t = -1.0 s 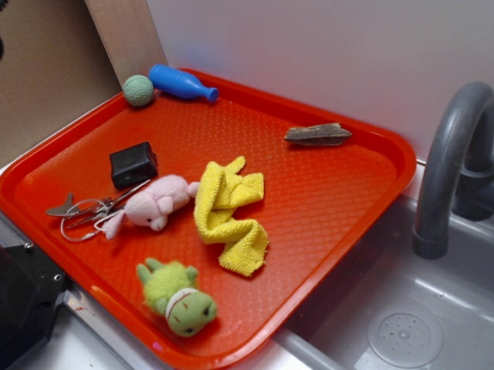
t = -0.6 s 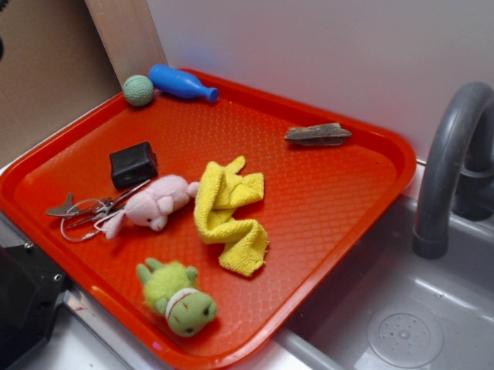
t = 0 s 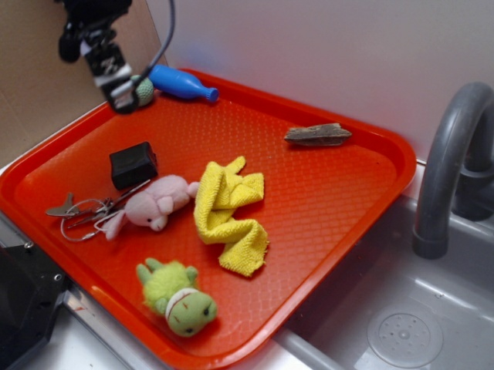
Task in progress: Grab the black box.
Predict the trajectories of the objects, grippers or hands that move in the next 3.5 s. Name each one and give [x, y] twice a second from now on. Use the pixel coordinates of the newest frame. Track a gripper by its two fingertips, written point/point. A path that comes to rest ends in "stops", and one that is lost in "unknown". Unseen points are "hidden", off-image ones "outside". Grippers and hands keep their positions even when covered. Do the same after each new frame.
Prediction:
black box: [134, 166] [134, 166] [134, 166] [133, 165] [134, 164] [132, 150] [103, 79] hidden
robot's right gripper: [117, 75]/[136, 98] [81, 120]/[86, 146] [79, 127]/[90, 156] [120, 135]/[134, 161] [149, 150]/[163, 177] [149, 153]/[163, 177] [115, 69]/[139, 80] outside

